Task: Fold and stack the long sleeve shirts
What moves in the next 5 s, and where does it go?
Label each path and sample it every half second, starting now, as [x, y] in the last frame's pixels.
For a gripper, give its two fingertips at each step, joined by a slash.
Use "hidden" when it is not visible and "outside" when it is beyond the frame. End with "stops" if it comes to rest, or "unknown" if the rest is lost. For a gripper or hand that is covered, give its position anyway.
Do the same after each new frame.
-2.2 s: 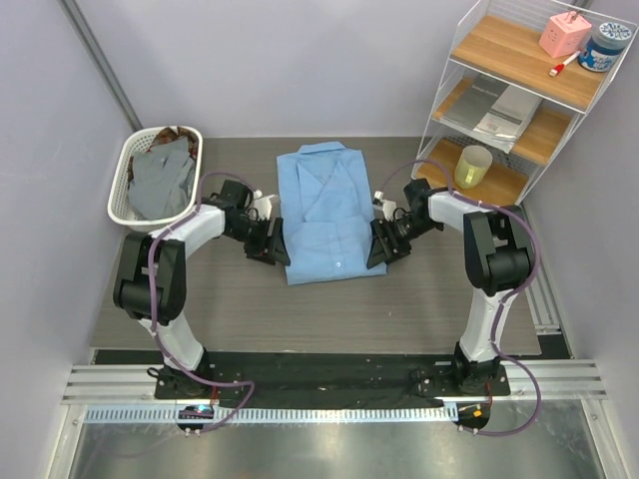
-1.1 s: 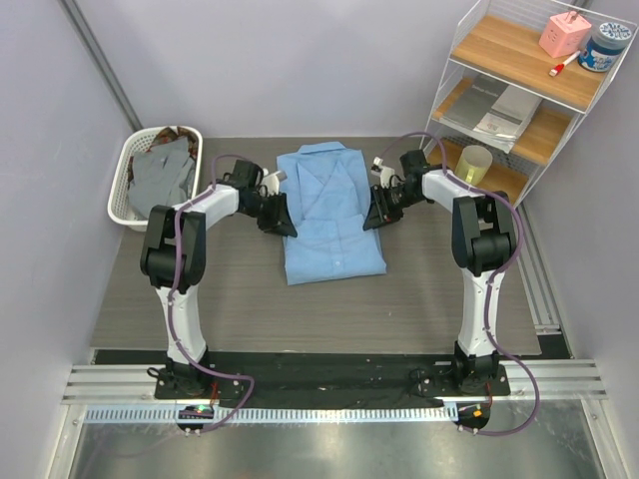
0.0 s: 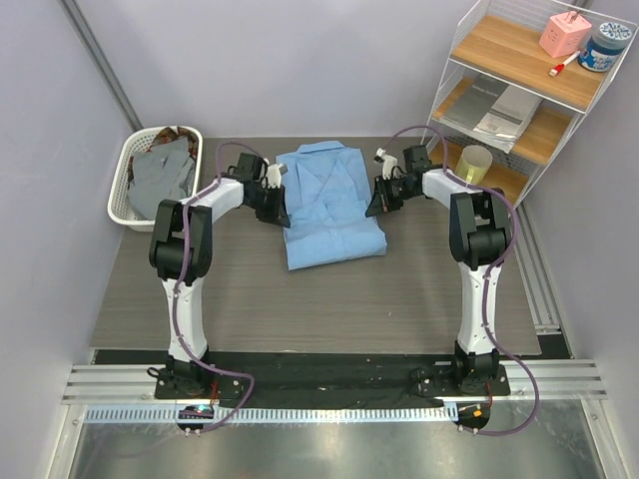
robot's left gripper: [287, 224]/[289, 224] [282, 214]/[295, 214] [304, 212]/[318, 214] [317, 206]/[330, 213] [326, 216]/[334, 222] [328, 211]/[334, 215] [316, 208]/[330, 216] [298, 216]/[311, 222] [294, 208]/[308, 213] [312, 197]/[325, 205] [328, 208]/[337, 215]
robot's right gripper: [368, 214]/[368, 214] [368, 218]/[372, 217] [381, 208]/[391, 206] [379, 229]/[389, 230] [376, 234]/[386, 236] [376, 235]/[386, 237] [369, 213]/[380, 213] [364, 216]/[367, 216] [362, 207]/[362, 207] stops

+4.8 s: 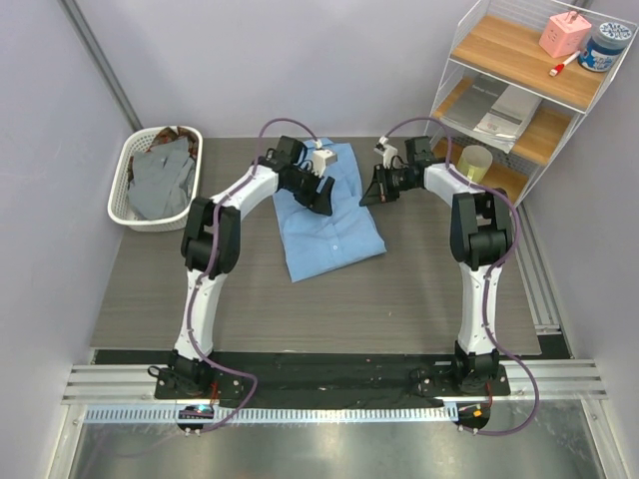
robot's left gripper: [320, 204]/[332, 213] [333, 213]/[334, 213] [330, 201]/[330, 201] [328, 204]/[329, 204] [327, 209]/[328, 210] [303, 195]/[315, 201] [312, 254]/[321, 255] [308, 255]/[317, 251] [314, 258]/[325, 258] [303, 271]/[314, 264] [321, 231]/[332, 230]
robot's right gripper: [360, 205]/[360, 205] [360, 205]/[361, 205] [366, 200]/[376, 199] [366, 216]/[369, 216] [365, 245]/[368, 245] [363, 250]/[367, 251] [355, 266]/[359, 268] [359, 262]/[365, 264] [338, 251]/[345, 250] [345, 256]/[354, 263] [331, 228]/[338, 231]

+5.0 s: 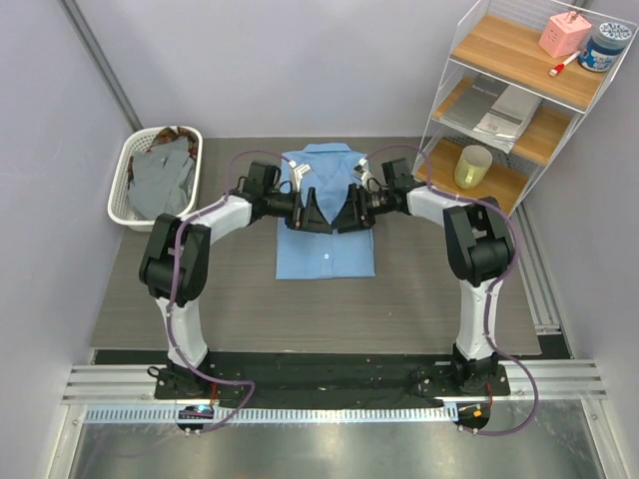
robot's left gripper: [320, 231]/[332, 230] [305, 240]/[315, 234] [303, 230]/[316, 226] [303, 236]/[316, 232] [302, 228]/[316, 225] [303, 215]/[315, 212] [297, 219]/[308, 216] [311, 258]/[322, 259] [298, 266]/[309, 261] [312, 232]/[324, 225] [298, 246]/[310, 236]
robot's right gripper: [332, 228]/[339, 231] [347, 229]/[352, 234] [330, 216]/[336, 222] [321, 210]/[327, 219] [324, 200]/[331, 209] [339, 202]/[346, 207] [352, 218]/[358, 224] [335, 254]/[342, 258] [353, 266]/[358, 274] [314, 230]/[321, 244] [320, 233]/[326, 247]

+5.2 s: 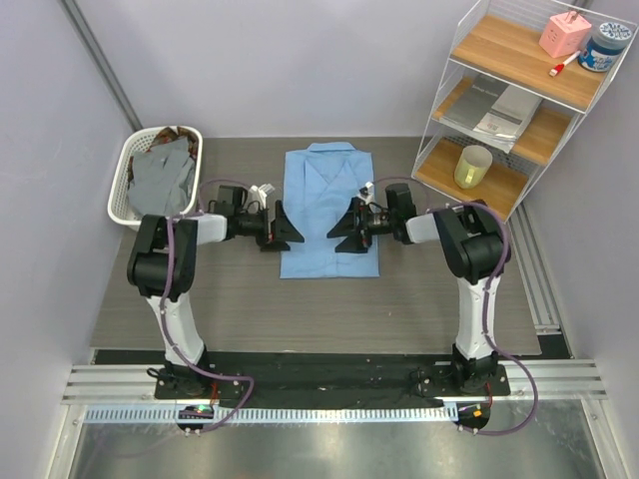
light blue long sleeve shirt: [329, 213] [329, 213] [329, 213] [330, 218] [330, 224] [329, 228] [328, 229] [327, 235] [328, 249] [329, 262] [329, 268]
robot's left gripper: [290, 247]/[304, 239] [274, 225]/[290, 254] [305, 272]/[309, 301] [315, 268]/[316, 275] [312, 287]/[312, 288] [310, 301]/[311, 308] [303, 286]/[306, 309] [316, 290]/[316, 291] [325, 317]/[325, 318] [326, 275]/[326, 276] [312, 247]/[315, 262]
robot's right gripper: [329, 235]/[336, 249] [356, 208]/[363, 211] [327, 224]/[334, 225] [330, 228]/[335, 228] [329, 246]/[335, 245] [327, 236]/[334, 233] [328, 243]/[334, 241] [328, 247]/[332, 244] [323, 234]/[332, 229] [327, 226]/[336, 222] [328, 228]/[337, 225]

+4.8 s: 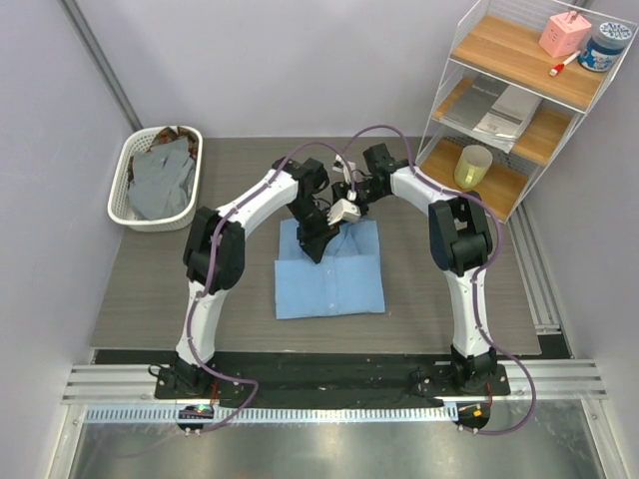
light blue long sleeve shirt: [329, 268] [329, 268] [322, 302] [321, 302] [323, 299] [323, 294] [323, 289] [323, 284] [323, 281] [320, 293] [318, 300]
robot's left gripper: [320, 256]/[321, 263] [296, 265]/[300, 280] [289, 291]/[292, 306] [310, 286]/[312, 302] [319, 292]/[319, 292] [318, 281]/[318, 281] [319, 267]/[319, 267] [318, 259]/[319, 260] [319, 253]/[319, 254] [317, 263]/[317, 264] [317, 267]/[317, 268]
robot's right gripper: [327, 228]/[337, 225] [329, 236]/[336, 232] [326, 272]/[333, 268] [322, 245]/[329, 242] [324, 256]/[330, 254] [324, 257]/[330, 254] [326, 259]/[331, 256] [327, 247]/[334, 244] [331, 230]/[337, 228] [329, 251]/[333, 249] [331, 266]/[334, 264]

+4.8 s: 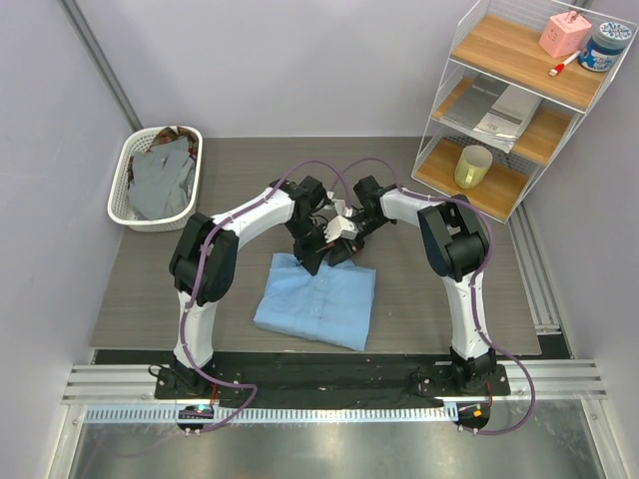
light blue long sleeve shirt: [318, 301] [318, 299] [318, 297] [318, 297] [318, 297] [321, 293] [324, 288] [327, 283] [327, 282] [322, 269] [316, 264]
robot's left gripper: [316, 273]/[316, 274] [320, 259]/[320, 259] [313, 245]/[316, 255] [293, 240]/[298, 253] [289, 253]/[291, 256] [289, 252]/[289, 252] [284, 247]/[287, 249] [267, 243]/[283, 246] [277, 256]/[285, 255] [280, 231]/[280, 231] [274, 230]/[275, 230]
robot's right gripper: [330, 265]/[333, 264] [331, 266]/[334, 264] [340, 248]/[347, 244] [361, 252]/[370, 245] [367, 264]/[368, 263] [370, 255]/[370, 255] [367, 246]/[370, 245] [376, 240]/[390, 236] [374, 260]/[379, 260] [366, 241]/[367, 241] [356, 235]/[356, 235]

